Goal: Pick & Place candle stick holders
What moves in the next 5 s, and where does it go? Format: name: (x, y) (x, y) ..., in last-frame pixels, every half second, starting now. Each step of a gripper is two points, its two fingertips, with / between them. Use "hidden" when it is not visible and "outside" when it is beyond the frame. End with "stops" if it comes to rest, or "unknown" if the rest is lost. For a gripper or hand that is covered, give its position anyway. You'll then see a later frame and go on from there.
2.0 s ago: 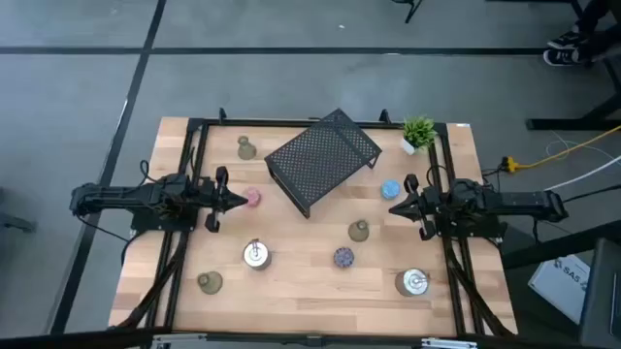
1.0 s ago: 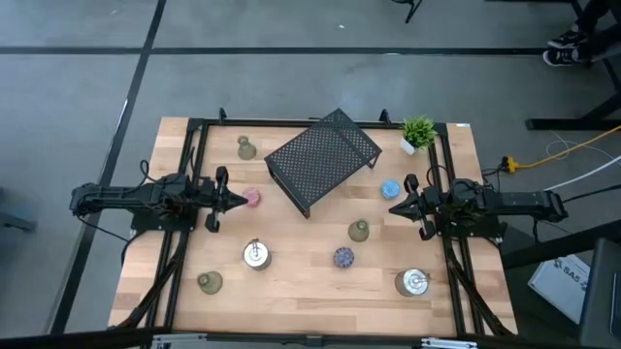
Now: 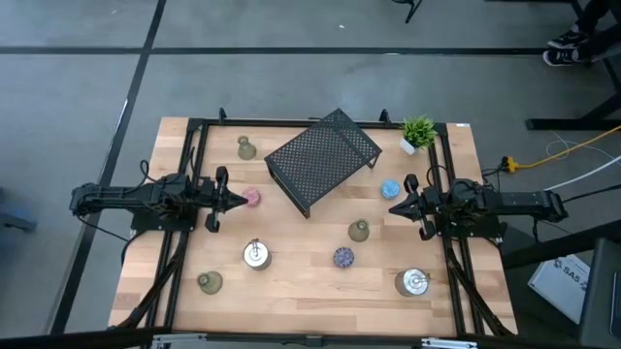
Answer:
robot's right gripper: (389, 211)/(389, 210) (391, 210)/(390, 209) (396, 200)/(396, 199) (404, 195)/(403, 194) (417, 184)/(417, 183) (431, 169)/(430, 168) (429, 156)/(429, 155) (408, 164)/(408, 163) (400, 181)/(399, 180) (401, 186)/(401, 184) (413, 178)/(413, 177)

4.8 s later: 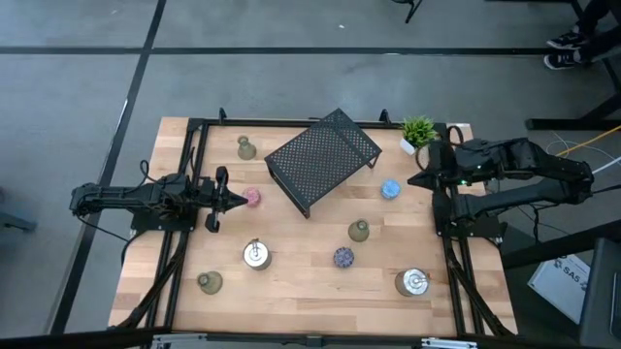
robot's right gripper: (408, 183)/(408, 182) (413, 171)/(414, 170) (419, 163)/(421, 162) (405, 174)/(415, 167) (396, 181)/(410, 172) (388, 183)/(403, 173) (385, 186)/(399, 175) (383, 191)/(395, 176) stops

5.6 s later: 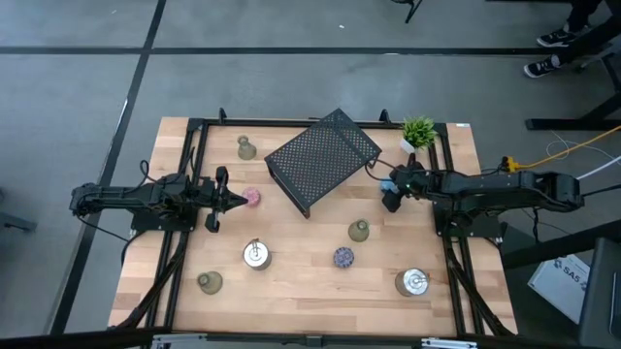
light blue candle holder: (389, 187) (392, 185) (396, 180) (400, 172) (395, 162) (387, 152) (377, 146) (369, 147) (366, 147) (357, 143) (338, 140)
robot's right gripper: (382, 190)/(393, 178) (380, 188)/(391, 176) (389, 186)/(401, 175) (390, 177)/(402, 166) (393, 165)/(406, 153) (381, 159)/(394, 147) (367, 153)/(380, 139) (358, 154)/(371, 141) (357, 156)/(370, 143) (348, 149)/(361, 135) (330, 146)/(342, 131)

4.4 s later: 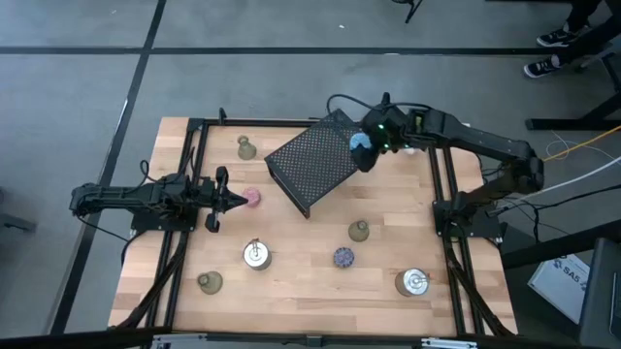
light blue candle holder: (361, 143) (340, 140) (330, 143) (323, 146) stops
robot's right gripper: (352, 151)/(365, 137) (334, 147)/(345, 131) (322, 151)/(333, 136) (318, 153)/(329, 138) (317, 155)/(328, 140) (319, 156)/(330, 142) (319, 156)/(330, 142) (317, 157)/(329, 142) (316, 157)/(329, 139) (319, 162)/(331, 141) (337, 188)/(344, 164)

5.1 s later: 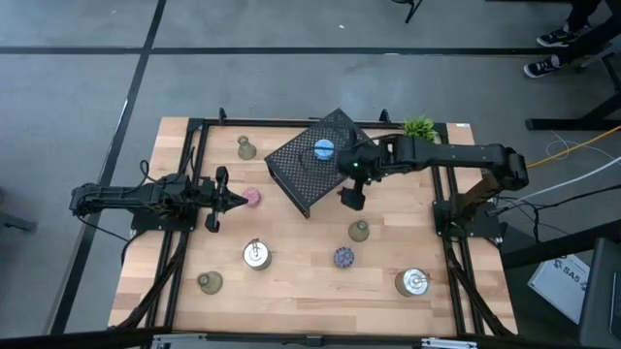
robot's right gripper: (338, 193)/(345, 170) (343, 213)/(343, 188) (341, 230)/(336, 202) (344, 256)/(334, 228) (344, 270)/(333, 243) stops

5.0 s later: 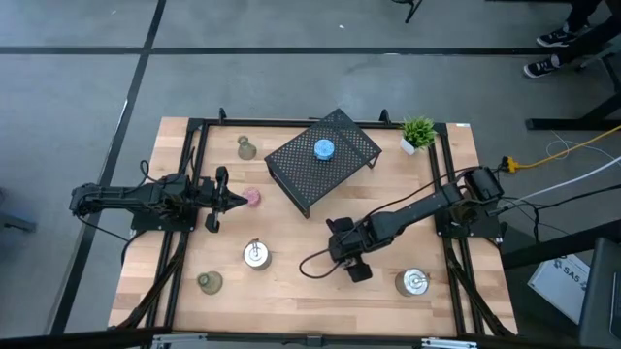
purple patterned candle holder: hidden hidden hidden hidden (342, 254) (339, 233) (339, 195) (344, 168) (346, 160) (343, 158) (339, 159)
robot's right gripper: (344, 268)/(337, 244) (345, 268)/(337, 244) (345, 267)/(338, 245) (345, 266)/(339, 248) (344, 267)/(338, 247) (339, 245)/(335, 224) (335, 202)/(337, 182) (342, 172)/(349, 155) (341, 169)/(351, 154) (340, 165)/(350, 150) (335, 171)/(345, 156)

